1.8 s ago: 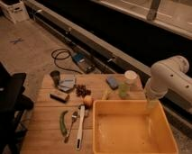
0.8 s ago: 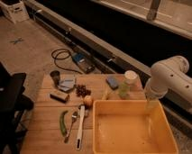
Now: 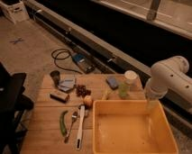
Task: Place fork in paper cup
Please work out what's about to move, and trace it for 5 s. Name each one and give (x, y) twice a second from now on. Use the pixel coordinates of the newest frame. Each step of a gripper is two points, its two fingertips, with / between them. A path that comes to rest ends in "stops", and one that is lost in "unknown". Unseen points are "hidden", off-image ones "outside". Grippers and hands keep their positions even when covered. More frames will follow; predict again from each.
robot's right gripper: (149, 110)/(144, 92) (149, 109)/(144, 91) (140, 106)/(132, 88) (119, 107)/(108, 90) (119, 108)/(108, 90) (121, 105)/(109, 89) (104, 104)/(90, 91) (89, 106)/(75, 95) (89, 107)/(74, 95) (80, 112)/(66, 100) (74, 118)/(60, 107)

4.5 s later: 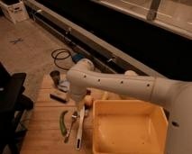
metal fork: (71, 126) (71, 126) (71, 126) (71, 126) (71, 126) (71, 126) (71, 126) (70, 125) (69, 124) (68, 117) (75, 109)
robot's right gripper: (80, 112)/(66, 100) (74, 118)/(60, 107) (75, 121)/(61, 111) (76, 122)/(62, 112) (76, 123)/(64, 113) (77, 123)/(64, 114) (79, 123)/(66, 114) (75, 120)/(70, 117) (74, 119)/(73, 118) (73, 112)/(72, 111) (80, 102)/(79, 101)

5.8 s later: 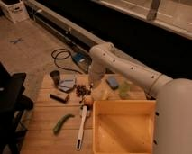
metal fork: (87, 92) (94, 86) (98, 85) (102, 85) (111, 75) (122, 68) (132, 66) (138, 65) (140, 65) (144, 62) (144, 64)
robot's right gripper: (92, 88)/(91, 87) (103, 80)/(102, 80) (102, 80)/(102, 80) (106, 83)/(106, 82) (116, 72)/(116, 71) (128, 65)/(127, 64) (138, 65)/(138, 64) (143, 65)/(142, 64) (143, 65)/(143, 64) (151, 61)/(150, 60) (150, 64)/(150, 63)

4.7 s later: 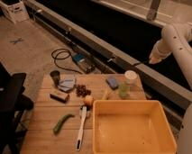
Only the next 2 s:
metal fork: (144, 62) (143, 65) (143, 67) (142, 69) (139, 73)
robot's right gripper: (151, 62)/(151, 61) (149, 65)/(149, 64) (149, 67)/(149, 66) (147, 70)/(147, 69) (144, 73)/(144, 72)

